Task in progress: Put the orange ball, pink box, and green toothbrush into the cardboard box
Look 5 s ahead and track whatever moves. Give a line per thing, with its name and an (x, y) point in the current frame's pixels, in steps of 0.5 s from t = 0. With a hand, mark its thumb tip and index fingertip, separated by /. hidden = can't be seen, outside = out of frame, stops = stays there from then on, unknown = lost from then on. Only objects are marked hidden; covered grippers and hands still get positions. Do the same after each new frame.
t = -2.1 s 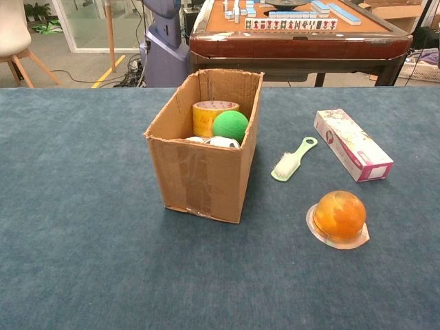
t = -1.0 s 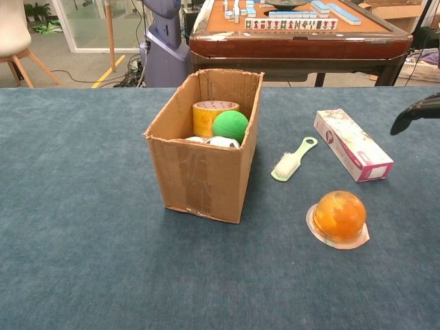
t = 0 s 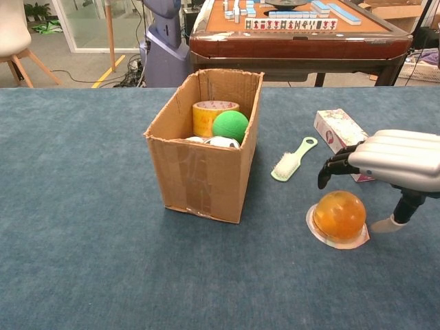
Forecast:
orange ball-shaped jelly cup: (338, 219) (339, 220) (344, 217) (340, 183) (304, 85) (239, 73) (203, 100) (188, 133) (187, 136) stops
right robot hand: (373, 228)/(321, 188) (361, 237)/(311, 198) (362, 236)/(318, 199) (356, 204)/(319, 166) (317, 111)/(283, 63) (253, 99)/(219, 51) (229, 104)/(190, 52) (232, 103)/(184, 40) (338, 92)/(294, 24) (408, 114)/(364, 57) (436, 142)/(386, 95)

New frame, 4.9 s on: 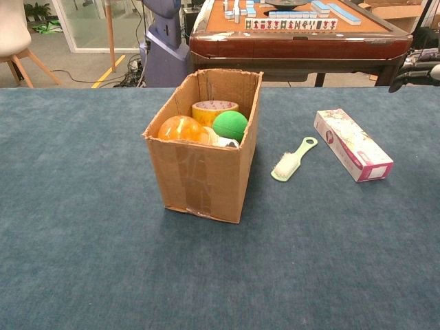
pink and white box: (353, 144) (353, 144) (349, 144) (336, 143) (338, 143) (338, 143) (339, 141) (344, 124) (321, 69) (247, 35) (207, 74)
right robot hand: (439, 138)/(390, 91) (418, 160)/(369, 109) (379, 167)/(335, 115) (343, 169)/(300, 117) (348, 165)/(305, 115) (340, 173)/(302, 131) (338, 176)/(309, 144) (339, 158)/(316, 128) (315, 105)/(291, 68) (239, 77)/(210, 27) (206, 111)/(169, 60)

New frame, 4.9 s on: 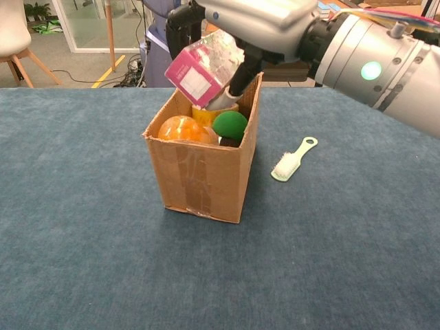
pink and white box: (210, 68) (194, 100) stops
light green brush: (294, 159) (294, 159) (294, 159) (294, 159) (294, 159) (294, 159) (294, 159) (294, 159) (294, 159) (296, 160) (308, 165)
right robot hand: (206, 108)/(175, 62) (206, 124)/(144, 54) (232, 96)/(169, 14) (337, 45)/(292, 0) (353, 85)/(329, 48) (326, 111)/(309, 113) (302, 130)/(288, 140) (297, 139)/(283, 148) (299, 143)/(285, 151) (306, 147)/(291, 153) (321, 152)/(305, 158)

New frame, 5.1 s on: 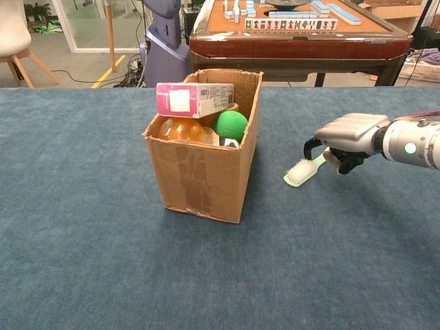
light green brush: (312, 166) (326, 175) (348, 186) stops
right robot hand: (324, 153)/(309, 159) (340, 161)/(323, 167) (357, 153)/(355, 172) (372, 144)/(363, 145) (377, 164)/(367, 151) (372, 186)/(362, 165) (359, 188)/(351, 175) (362, 190)/(351, 177) (364, 191)/(350, 176) (361, 193)/(347, 179) (359, 192)/(347, 180)

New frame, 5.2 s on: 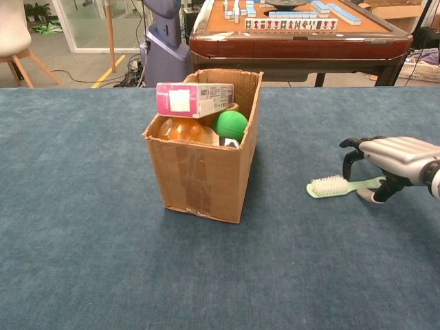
right robot hand: (357, 191)/(346, 180) (360, 191)/(349, 181) (361, 191)/(350, 181) (361, 191)/(351, 181) (361, 191)/(351, 181) (362, 192)/(351, 181) (365, 195)/(354, 181) (366, 193)/(358, 181) (364, 190)/(356, 181) (365, 190)/(358, 181) (367, 182)/(360, 174)

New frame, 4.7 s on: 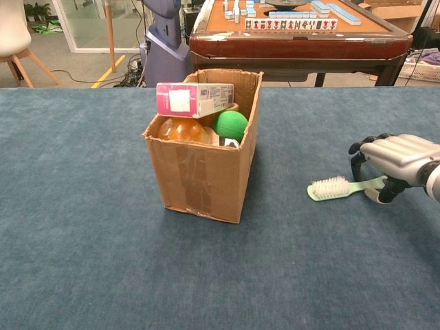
light green brush: (349, 188) (347, 178) (346, 173) (349, 166) (354, 160) (355, 154) (359, 146) (356, 125) (344, 63) (298, 29) (242, 60)
right robot hand: (365, 190)/(359, 181) (367, 178)/(360, 170) (365, 170)/(358, 162) (366, 163)/(360, 155) (369, 154)/(365, 146) (369, 149)/(365, 141) (372, 143)/(367, 134) (369, 122)/(365, 112) (357, 61)/(354, 47) (312, 24)/(307, 9) (253, 53)/(251, 46)

